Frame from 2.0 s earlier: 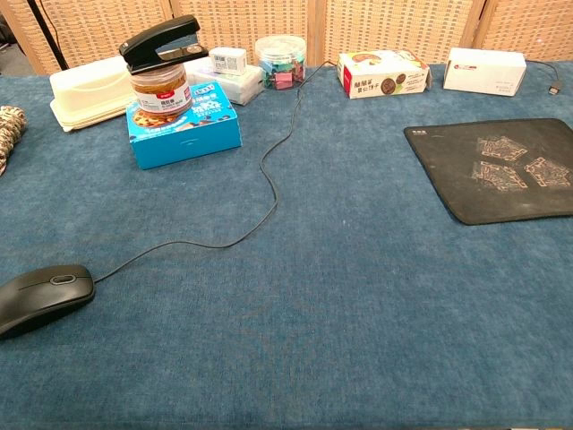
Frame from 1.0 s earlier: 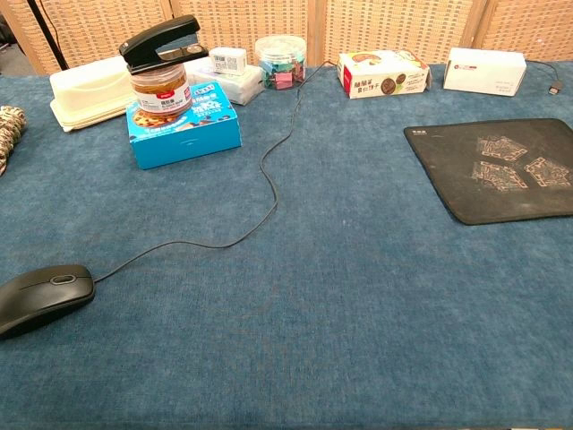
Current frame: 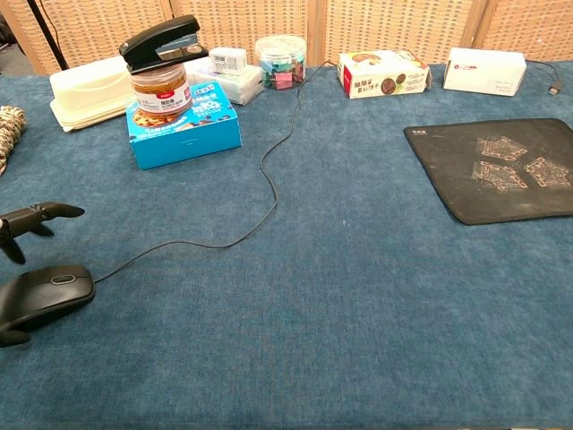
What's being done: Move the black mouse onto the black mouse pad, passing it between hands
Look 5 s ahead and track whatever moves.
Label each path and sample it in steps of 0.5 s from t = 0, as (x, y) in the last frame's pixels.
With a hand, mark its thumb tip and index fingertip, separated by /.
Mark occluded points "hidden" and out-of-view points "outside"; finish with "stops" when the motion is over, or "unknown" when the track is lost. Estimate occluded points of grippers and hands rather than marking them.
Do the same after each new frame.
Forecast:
black wired mouse: (40, 300) (40, 300) (43, 292) (69, 262) (140, 202) (246, 209) (304, 232) (309, 236) stops
left robot hand: (29, 338)/(83, 211) (35, 331)/(72, 256) (43, 321)/(67, 263) (71, 293)/(94, 236) (137, 238)/(167, 177) (239, 241)/(276, 193) (299, 262)/(336, 218) (259, 238)/(332, 131) (205, 199)/(278, 79) outside outside
right robot hand: outside outside outside outside outside outside outside outside outside (539, 279)/(471, 150) (431, 285)/(378, 169)

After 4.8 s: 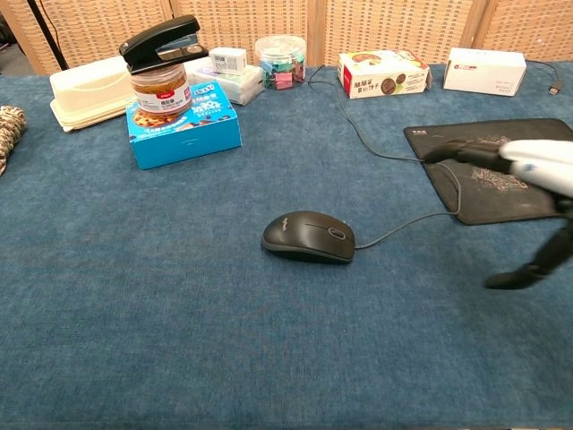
black wired mouse: (309, 236) (309, 236) (310, 239) (312, 243) (312, 223) (399, 134) (495, 133) (524, 172) (507, 187) (498, 194) (498, 195)
right robot hand: (486, 283)/(424, 160) (348, 287)/(310, 183) (325, 278)/(302, 202) (306, 271)/(297, 218) (304, 248)/(298, 197) (397, 161)/(378, 111) (495, 159)/(470, 114) (529, 197)/(501, 152) (515, 211)/(485, 169) (506, 217)/(478, 175) (506, 218)/(477, 176)

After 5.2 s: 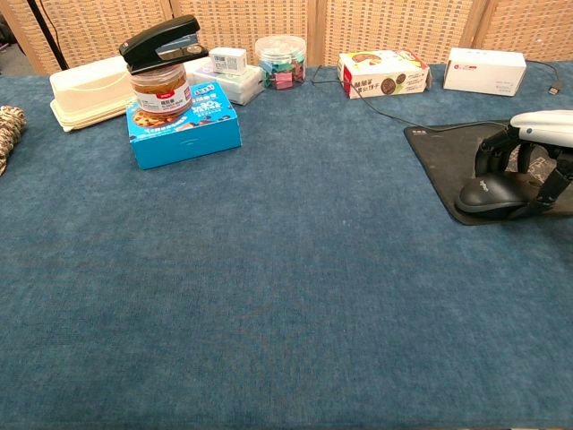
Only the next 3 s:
right robot hand: (509, 217)/(479, 176) (507, 204)/(470, 172) (510, 209)/(470, 176) (517, 220)/(470, 177) (515, 207)/(464, 145) (525, 182)/(466, 88) outside

